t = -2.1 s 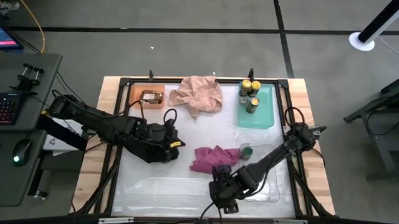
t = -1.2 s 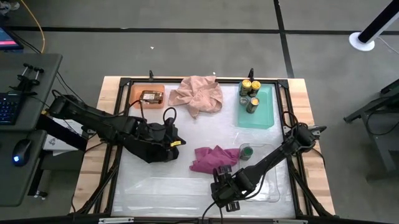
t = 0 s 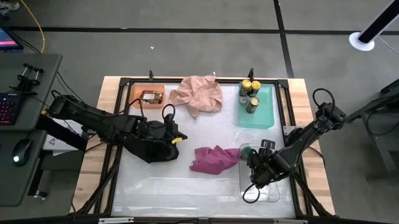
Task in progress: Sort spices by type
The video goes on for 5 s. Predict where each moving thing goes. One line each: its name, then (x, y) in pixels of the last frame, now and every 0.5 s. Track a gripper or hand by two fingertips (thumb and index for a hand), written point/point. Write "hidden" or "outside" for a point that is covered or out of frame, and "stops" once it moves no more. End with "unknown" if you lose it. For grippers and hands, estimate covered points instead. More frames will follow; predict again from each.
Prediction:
robot's right gripper: (257, 165)/(259, 156) (253, 160)/(254, 152) (256, 161)/(257, 153) (255, 161)/(255, 153) (255, 162)/(256, 148) (258, 160)/(259, 145) (259, 168)/(260, 167) (257, 163)/(257, 163) (251, 161)/(251, 161) (247, 169)/(247, 169) (240, 160)/(240, 160)

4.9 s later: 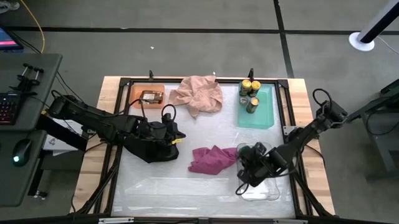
robot's left gripper: (185, 136)/(185, 136) (185, 136)/(185, 136) (185, 136)/(185, 136) (185, 136)/(185, 136) (185, 136)/(185, 136) (185, 137)/(185, 137) (171, 120)/(171, 120) (159, 122)/(159, 122) (159, 124)/(159, 124) (159, 131)/(159, 131) (159, 117)/(159, 117)
robot's right gripper: (240, 161)/(240, 161) (244, 157)/(244, 157) (246, 165)/(246, 165) (251, 164)/(251, 164) (252, 158)/(252, 158) (251, 162)/(251, 162) (253, 162)/(253, 162) (251, 159)/(251, 159) (257, 155)/(257, 155) (248, 139)/(248, 139) (246, 127)/(246, 127)

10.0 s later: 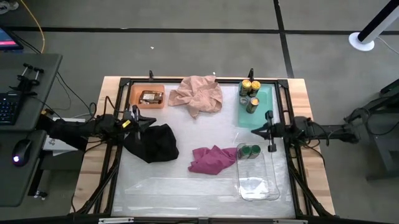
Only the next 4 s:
human hand: outside outside outside outside outside (4, 157)/(15, 149) (6, 153)/(16, 139) (7, 153)/(18, 141) (8, 154)/(19, 142)

